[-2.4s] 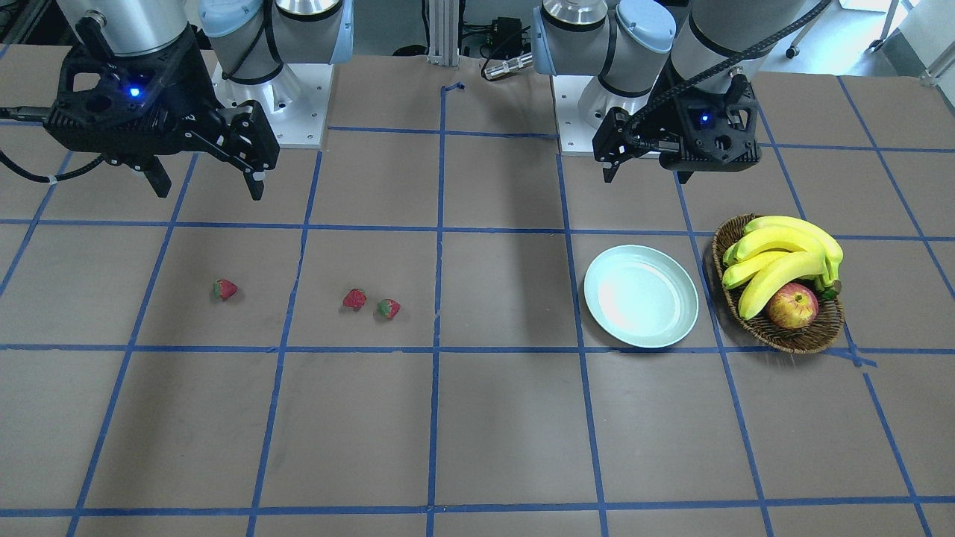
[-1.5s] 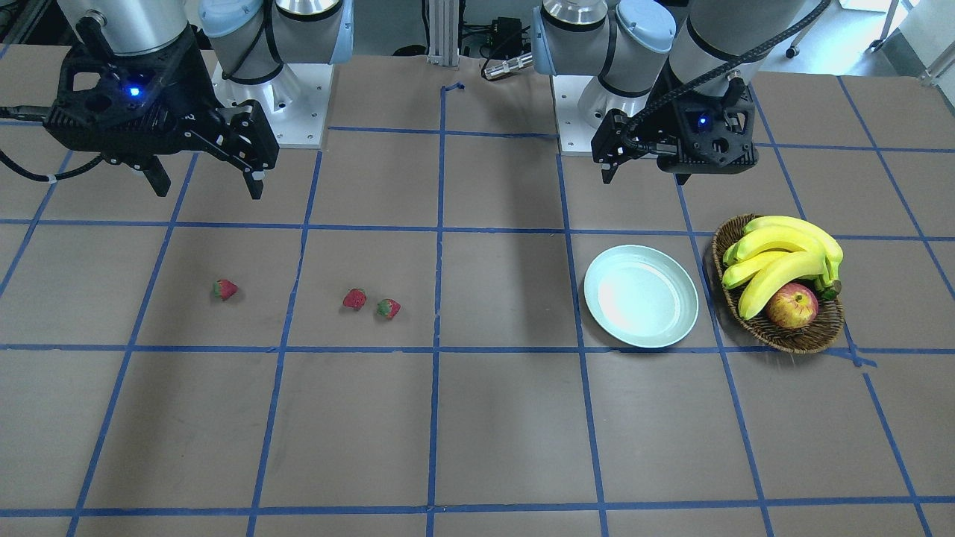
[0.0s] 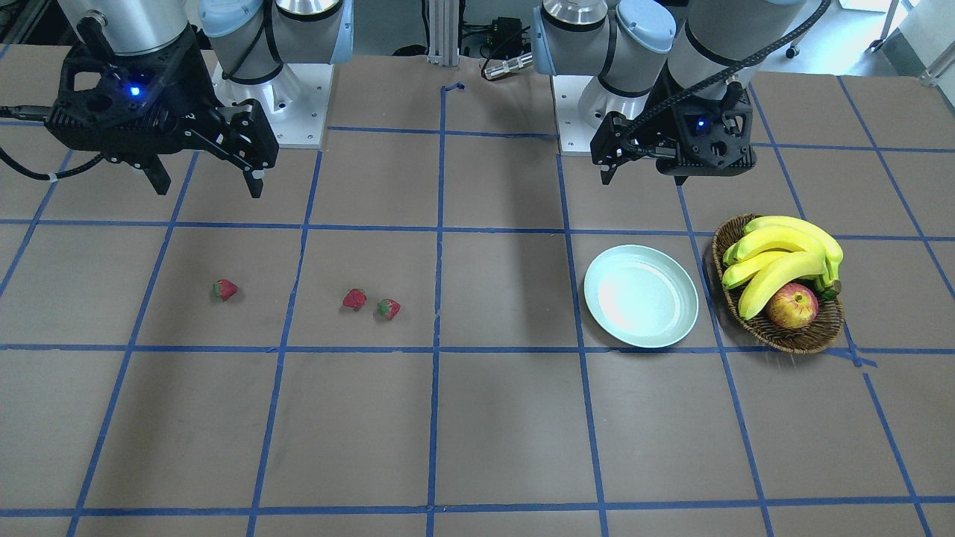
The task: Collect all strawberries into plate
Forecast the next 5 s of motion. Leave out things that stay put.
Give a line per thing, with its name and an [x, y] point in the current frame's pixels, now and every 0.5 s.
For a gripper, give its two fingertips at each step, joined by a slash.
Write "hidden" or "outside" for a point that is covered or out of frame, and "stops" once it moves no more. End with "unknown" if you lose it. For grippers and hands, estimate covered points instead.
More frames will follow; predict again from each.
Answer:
red strawberry: [388, 309] [388, 309] [388, 309] [388, 309] [388, 309] hidden hidden hidden hidden [427, 306] [455, 304]
robot's right gripper: [255, 192]/[170, 189] [256, 194]/[171, 191] [274, 215]/[194, 212] [321, 253]/[256, 250] [401, 275]/[347, 270] [422, 304]/[370, 297] [417, 313]/[370, 306] [414, 309]/[371, 302] [402, 307]/[384, 304] [425, 306]/[408, 304] [489, 288]/[471, 286]

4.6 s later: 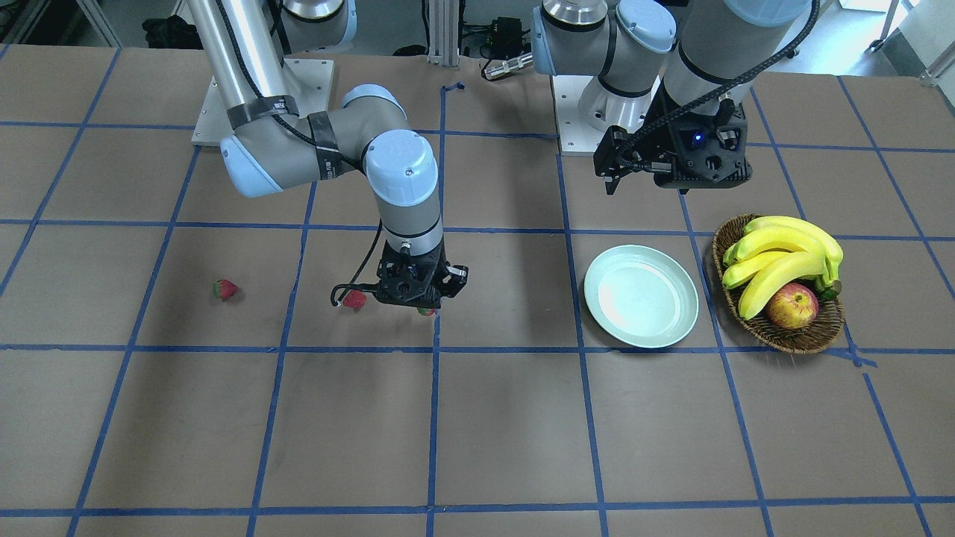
red strawberry: [427, 306] [461, 303] [495, 301] [515, 302] [523, 305] stops
red strawberry: [354, 300] [354, 300] [354, 300] [354, 300] [354, 300] [363, 299] [374, 297] [385, 296] [427, 294] [478, 291] [487, 290]
robot's right gripper: [436, 303]/[419, 301] [499, 287]/[482, 284] [516, 283]/[492, 278] [482, 275]/[432, 264] [394, 293]/[343, 278] [375, 304]/[326, 294] [374, 305]/[339, 297] [383, 303]/[367, 299] [467, 287]/[452, 282] [500, 290]/[483, 285] [473, 296]/[425, 285]

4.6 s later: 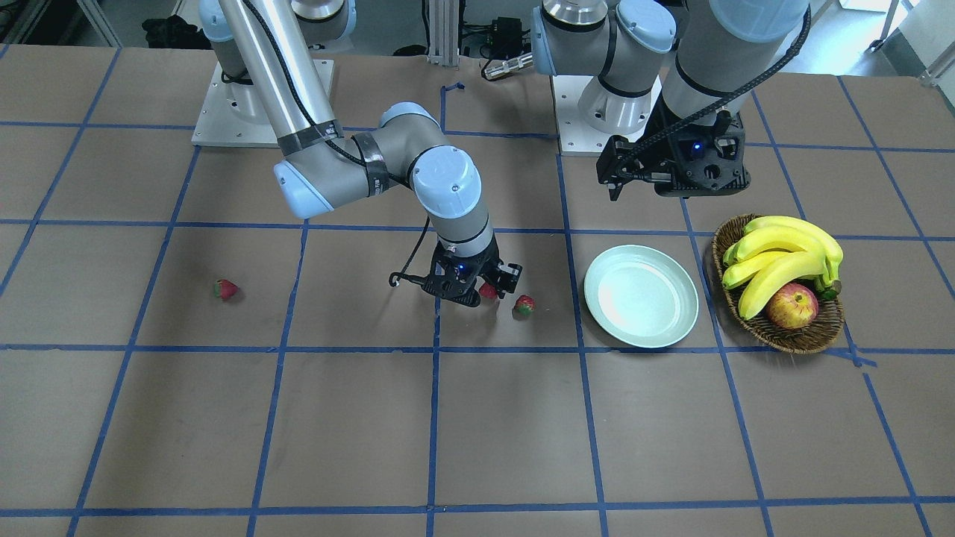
red strawberry: [224, 289] hidden hidden hidden hidden [224, 289] [227, 290] [269, 291] [388, 291] [436, 295] [480, 300]
robot's right gripper: [499, 291]/[478, 285] [459, 297]/[410, 286] [352, 295]/[298, 287] [290, 280]/[237, 275] [253, 285]/[202, 280] [250, 290]/[206, 285] [240, 291]/[220, 289] [267, 291]/[248, 289] [400, 293]/[382, 289] [503, 302]/[484, 298] [516, 297]/[497, 293]

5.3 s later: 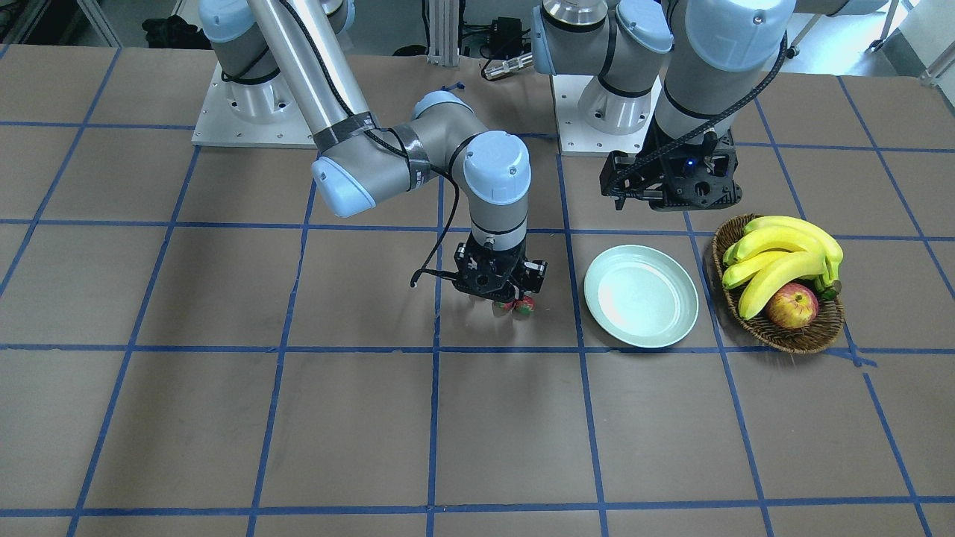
robot's left gripper: [685, 202]/[620, 206] [685, 204]/[620, 208] [685, 205]/[621, 210] [654, 219]/[592, 219] [610, 257]/[551, 253] [584, 278]/[531, 272] [556, 295]/[506, 287] [542, 301]/[494, 292] [541, 301]/[494, 293] [533, 302]/[497, 296] [530, 303]/[501, 298]
robot's right gripper: [519, 295]/[485, 286] [488, 278]/[432, 270] [363, 270]/[296, 263] [316, 201]/[240, 199] [309, 169]/[230, 168] [299, 151]/[217, 148] stops

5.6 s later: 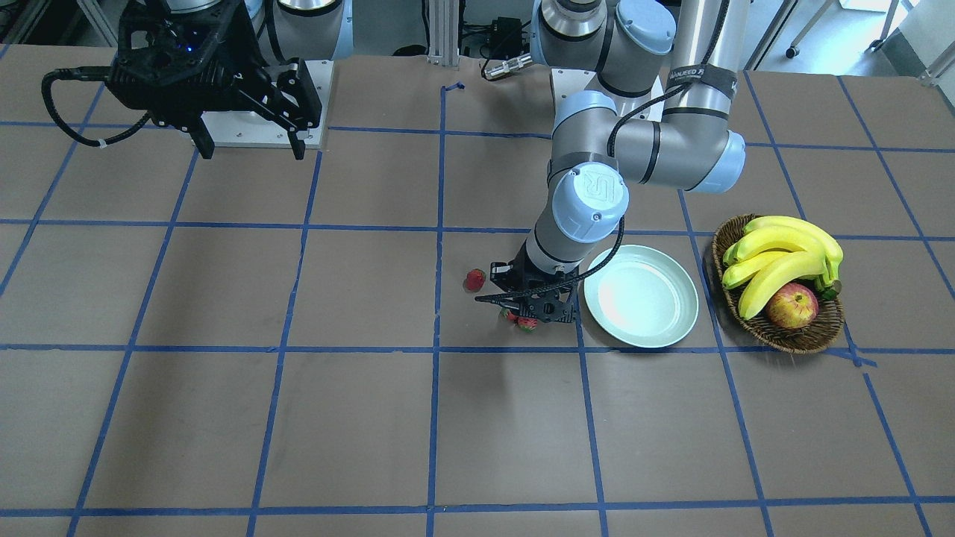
red strawberry: [527, 321] [525, 318] [522, 315] [519, 312] [518, 313] [518, 312] [519, 311] [519, 309] [556, 304] [603, 298] [650, 292]
red strawberry: [510, 315] hidden hidden hidden hidden hidden hidden [482, 337] [479, 338] stops
robot's left gripper: [517, 297]/[516, 297] [528, 300]/[503, 297] [539, 312]/[493, 301] [539, 319]/[493, 301] [538, 321]/[493, 302] [537, 324]/[492, 305] [522, 318]/[504, 311] [522, 318]/[505, 311] [554, 313]/[536, 307] [651, 319]/[632, 314] [650, 294]/[633, 290]

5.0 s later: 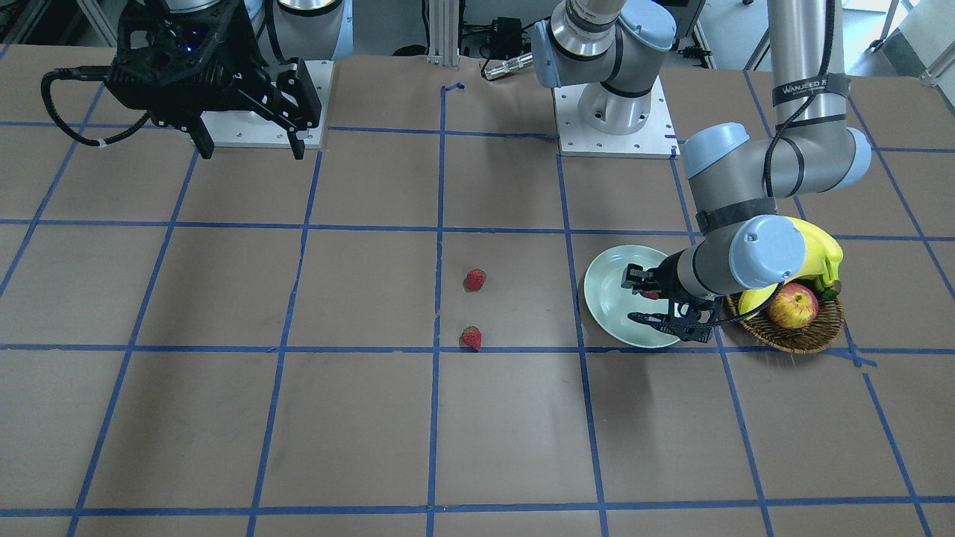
red strawberry: [651, 292] [657, 301] [663, 309] [670, 317] stops
red strawberry: [472, 339] [472, 339] [472, 339] [472, 339] [472, 339] [473, 340] [473, 340] [474, 340] [490, 341] [520, 344] [550, 346]
robot's left gripper: [650, 294]/[633, 290] [663, 297]/[632, 289] [652, 306]/[600, 296] [564, 321]/[512, 314] [519, 326]/[469, 329] [503, 322]/[458, 338] [500, 323]/[459, 339] [497, 324]/[459, 339] [487, 327]/[463, 336] [486, 335]/[470, 341] [555, 341]/[536, 345]

